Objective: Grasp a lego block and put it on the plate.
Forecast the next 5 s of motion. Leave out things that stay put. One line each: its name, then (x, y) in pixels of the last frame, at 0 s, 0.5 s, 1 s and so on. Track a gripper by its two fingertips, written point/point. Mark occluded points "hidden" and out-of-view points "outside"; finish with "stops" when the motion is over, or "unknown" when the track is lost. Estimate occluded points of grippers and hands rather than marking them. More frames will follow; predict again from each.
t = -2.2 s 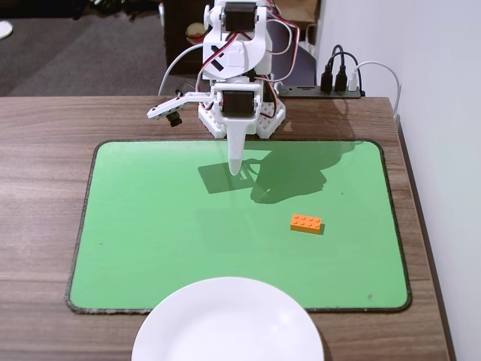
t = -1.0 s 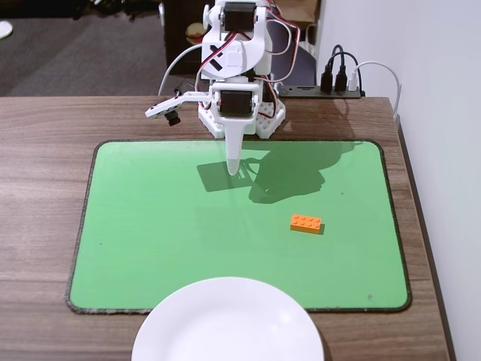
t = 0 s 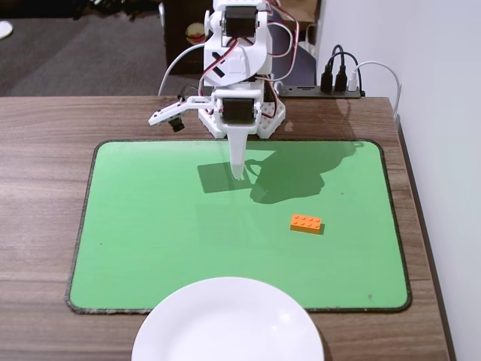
gripper: (237, 177)/(237, 177) (253, 183)/(253, 183) (270, 188)/(270, 188) (284, 186)/(284, 186) (291, 192)/(291, 192) (293, 194)/(290, 200) (295, 200)/(288, 229) (307, 210)/(302, 240) (307, 217)/(303, 241) (307, 217)/(304, 231) (307, 218)/(306, 225)

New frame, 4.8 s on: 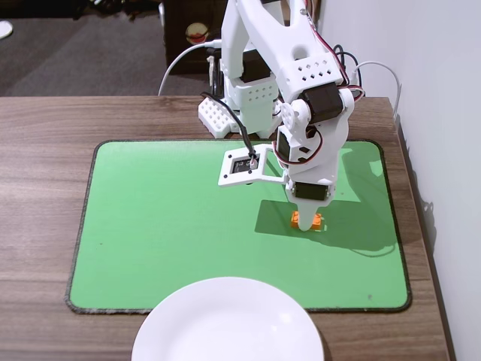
orange lego block: (306, 220) (306, 220) (303, 220) (292, 217) (271, 214) (239, 222) (210, 257) (219, 294) (226, 308) (233, 322) (236, 328)
gripper: (307, 217)/(306, 226) (307, 218)/(306, 225) (304, 218)/(304, 225) (290, 218)/(296, 224) (267, 214)/(276, 216) (232, 222)/(242, 224) (204, 260)/(214, 261) (215, 305)/(225, 307) (234, 322)/(244, 324) (235, 313)/(256, 317) (234, 304)/(257, 308)

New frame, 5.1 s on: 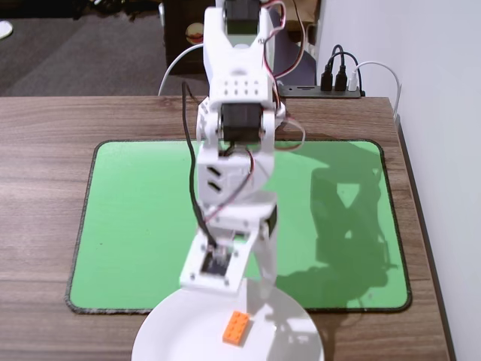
gripper: (234, 295)/(256, 299) (246, 238)/(246, 238) (240, 208)/(241, 208) (234, 200)/(234, 200) (232, 190)/(231, 190) (234, 177)/(234, 177) (236, 173)/(236, 173) stops

